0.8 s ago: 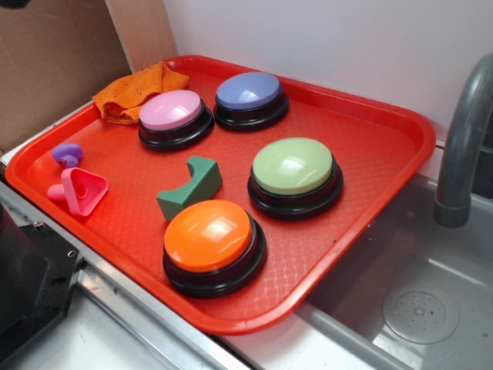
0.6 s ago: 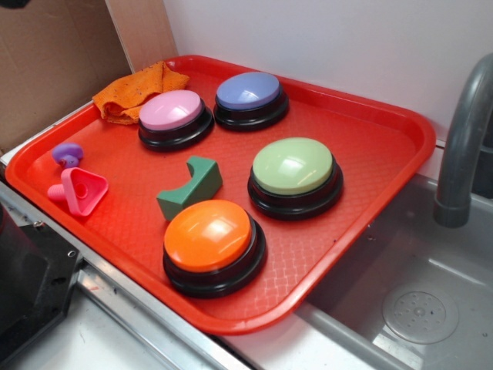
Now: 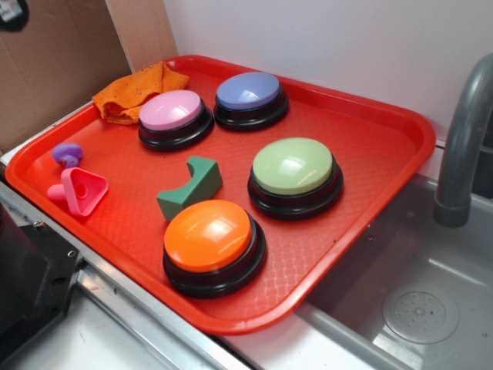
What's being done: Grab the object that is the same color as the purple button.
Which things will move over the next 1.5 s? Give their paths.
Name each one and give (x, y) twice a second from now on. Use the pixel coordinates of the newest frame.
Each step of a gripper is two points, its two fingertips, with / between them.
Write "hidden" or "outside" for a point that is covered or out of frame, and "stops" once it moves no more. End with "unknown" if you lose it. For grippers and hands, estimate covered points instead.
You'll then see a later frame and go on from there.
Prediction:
robot's right gripper: outside/(15, 22) outside/(35, 80) (28, 124)/(74, 126) (52, 142)/(98, 147)

